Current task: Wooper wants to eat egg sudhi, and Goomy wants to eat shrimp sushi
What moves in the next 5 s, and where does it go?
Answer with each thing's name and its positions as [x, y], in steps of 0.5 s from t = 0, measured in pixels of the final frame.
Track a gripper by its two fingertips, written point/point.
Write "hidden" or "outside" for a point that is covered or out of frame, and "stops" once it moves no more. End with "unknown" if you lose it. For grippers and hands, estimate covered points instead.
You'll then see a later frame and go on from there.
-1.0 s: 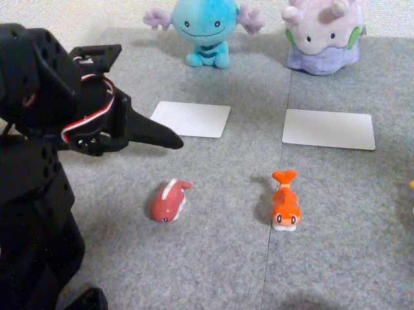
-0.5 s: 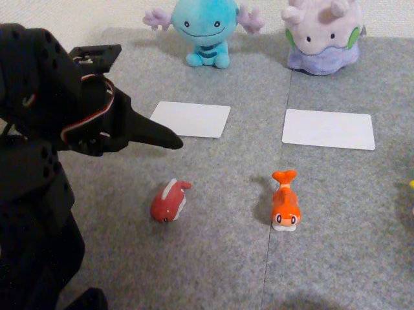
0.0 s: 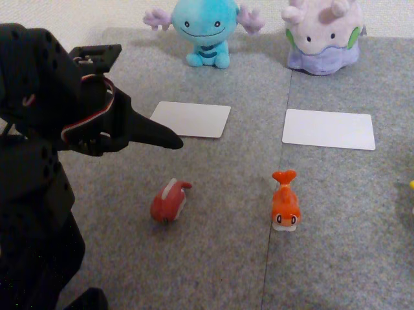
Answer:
yellow fish sushi toy: [413, 186] [413, 186] [413, 186] [413, 186] [413, 186] [410, 194] [393, 201] [326, 155] [226, 85] [199, 100] [178, 112]
gripper: [111, 163]/[163, 161] [110, 163]/[162, 160] [128, 83]/[183, 77] [228, 145]/[295, 142] [342, 172]/outside [371, 224]/outside [376, 223]/[378, 223] [334, 156]/[335, 156] [191, 116]/[192, 116] [166, 122]/[167, 122] [177, 142]/[189, 142]

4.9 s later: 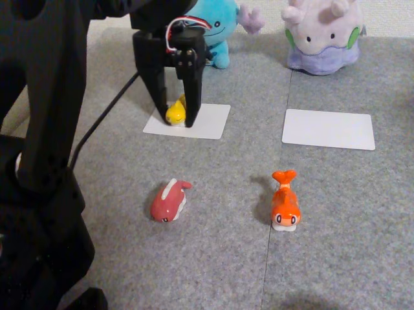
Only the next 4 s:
orange fish sushi toy: [285, 203] [285, 203] [285, 203] [285, 203] [286, 203] [289, 203] [295, 165] [300, 118] [304, 90]
gripper: [180, 140]/[182, 140] [179, 134]/[232, 137] [169, 44]/[230, 40] [183, 106]/[264, 100] [254, 232]/[331, 251] [276, 227]/[292, 231] [259, 228]/[262, 229] [295, 120]/[298, 120] [313, 125]/[316, 125]

